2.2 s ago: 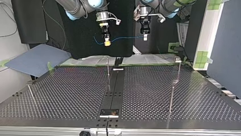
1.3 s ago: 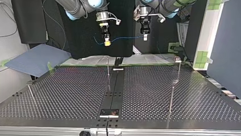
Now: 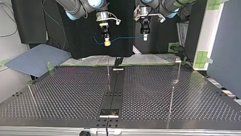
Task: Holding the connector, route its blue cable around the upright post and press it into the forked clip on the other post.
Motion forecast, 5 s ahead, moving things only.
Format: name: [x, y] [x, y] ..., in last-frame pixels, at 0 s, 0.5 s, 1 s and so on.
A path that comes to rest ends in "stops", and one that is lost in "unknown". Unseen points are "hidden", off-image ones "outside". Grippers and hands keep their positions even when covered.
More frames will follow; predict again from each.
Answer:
blue cable: [129, 38] [129, 38] [129, 38] [129, 38] [129, 38] [129, 38] [129, 38] [129, 38] [131, 40] [131, 44] [131, 49]
robot's left gripper: [145, 39] [145, 39] [145, 39] [145, 39] [145, 39] [145, 39] [145, 39] [145, 39] [148, 40] [148, 41] [149, 42]
robot's right gripper: [108, 43] [108, 43] [108, 43] [108, 43] [108, 43] [108, 43] [108, 43] [108, 43] [112, 42] [112, 45] [110, 52]

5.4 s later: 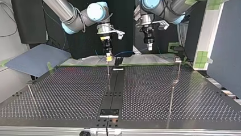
blue cable: [131, 52] [134, 58] [140, 66] [149, 76] [153, 84] [154, 91] [154, 94] [152, 95] [150, 93] [148, 89] [147, 86]
robot's left gripper: [150, 50] [161, 57] [173, 66] [191, 80] [193, 91] [196, 103] [198, 107] [191, 105] [184, 101] [181, 99] [179, 97]
robot's right gripper: [110, 58] [108, 66] [109, 75] [111, 83] [117, 87] [117, 91] [115, 92] [115, 89] [116, 84] [114, 79] [113, 74]

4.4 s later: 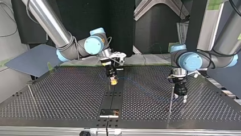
blue cable: [149, 90] [147, 86] [146, 83] [145, 81] [144, 80] [143, 79] [140, 77] [139, 76] [139, 74] [140, 74] [142, 73]
robot's right gripper: [114, 80] [113, 75] [110, 70] [106, 65] [105, 63] [94, 60] [85, 54] [86, 50] [90, 49] [91, 47] [93, 46]

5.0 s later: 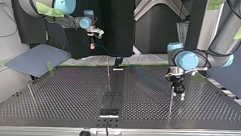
robot's left gripper: [179, 97] [179, 97] [179, 97] [179, 97] [179, 97] [179, 97] [179, 97] [177, 92] [186, 82] [200, 90] [207, 101]
robot's right gripper: [93, 46] [95, 41] [94, 39] [93, 44] [90, 51] [89, 55] [89, 52] stops

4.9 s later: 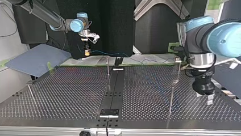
robot's left gripper: [205, 99] [207, 104] [184, 92] [179, 83] [181, 78] [180, 78] [177, 80] [165, 72] [152, 69] [147, 71] [157, 81]

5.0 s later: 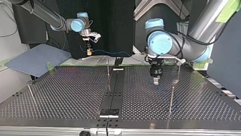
robot's left gripper: [157, 81] [160, 86] [162, 91] [161, 93] [160, 90] [154, 86] [156, 83] [155, 78] [154, 77] [153, 74] [150, 71]

